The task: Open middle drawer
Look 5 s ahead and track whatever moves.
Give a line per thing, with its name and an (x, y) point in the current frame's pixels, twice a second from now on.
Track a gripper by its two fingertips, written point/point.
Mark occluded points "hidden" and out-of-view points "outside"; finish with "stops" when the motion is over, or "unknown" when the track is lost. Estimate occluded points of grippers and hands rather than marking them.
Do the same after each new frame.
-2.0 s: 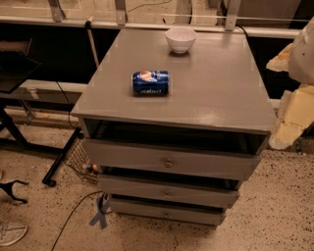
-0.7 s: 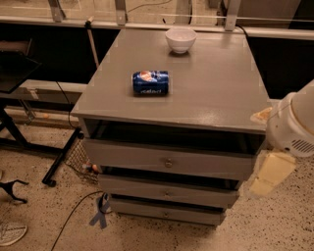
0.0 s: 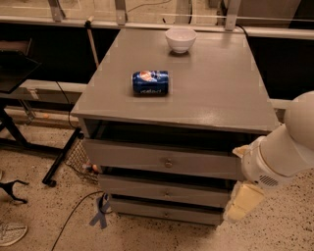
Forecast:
gripper: (233, 151)/(226, 219) (232, 154)/(226, 221) (228, 165)/(220, 228) (222, 181)/(212, 238) (214, 190)/(203, 244) (208, 195)/(197, 246) (207, 196)/(196, 247) (205, 194)/(194, 243) (202, 189)/(192, 238) (198, 184)/(189, 231) (194, 178)/(188, 224)

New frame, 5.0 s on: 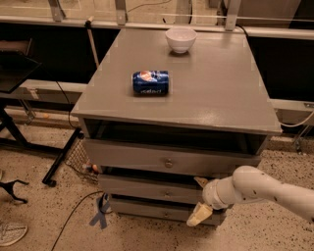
gripper: (194, 178)/(188, 224) (196, 176)/(189, 220) (196, 176)/(189, 219) (195, 176)/(189, 219) (196, 179)/(191, 224) (197, 181)/(192, 227) (196, 180)/(192, 227) (194, 178)/(189, 222) (191, 179)/(187, 216) (191, 181)/(187, 203) (190, 184)/(187, 199)

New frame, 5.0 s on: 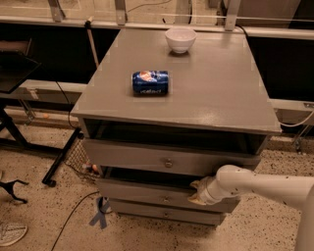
gripper: (190, 184)/(187, 199) (190, 184)/(187, 199) (190, 184)/(187, 199) (190, 184)/(187, 199) (190, 184)/(187, 199) (190, 184)/(187, 199) (190, 185)/(187, 200) (191, 178)/(188, 216) (191, 176)/(188, 223) (191, 187)/(188, 215) (191, 196)/(188, 211)

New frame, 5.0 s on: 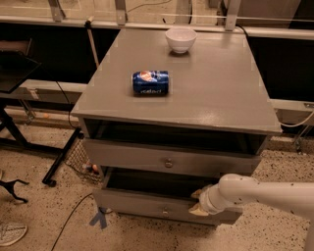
gray wooden drawer: (167, 198) (166, 200) (166, 202) (166, 203) (166, 204) (165, 207) (165, 207) (165, 208) (164, 210) stops
gripper: (191, 196)/(188, 211) (191, 201)/(189, 217) (191, 206)/(190, 222) (192, 207)/(190, 222) (192, 210)/(190, 225) (192, 216)/(191, 232) (192, 216)/(191, 232) (193, 218)/(191, 235) (193, 223)/(192, 240) (194, 224)/(192, 241) (195, 225)/(193, 243)

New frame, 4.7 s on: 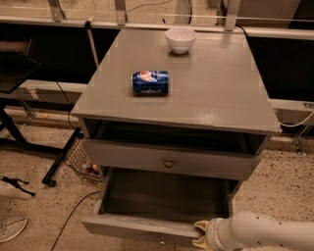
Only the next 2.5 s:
gripper: (194, 225)/(192, 242) (195, 226)/(193, 244) (195, 226)/(193, 244) (195, 226)/(193, 244) (197, 226)/(196, 248) (198, 227)/(198, 249)

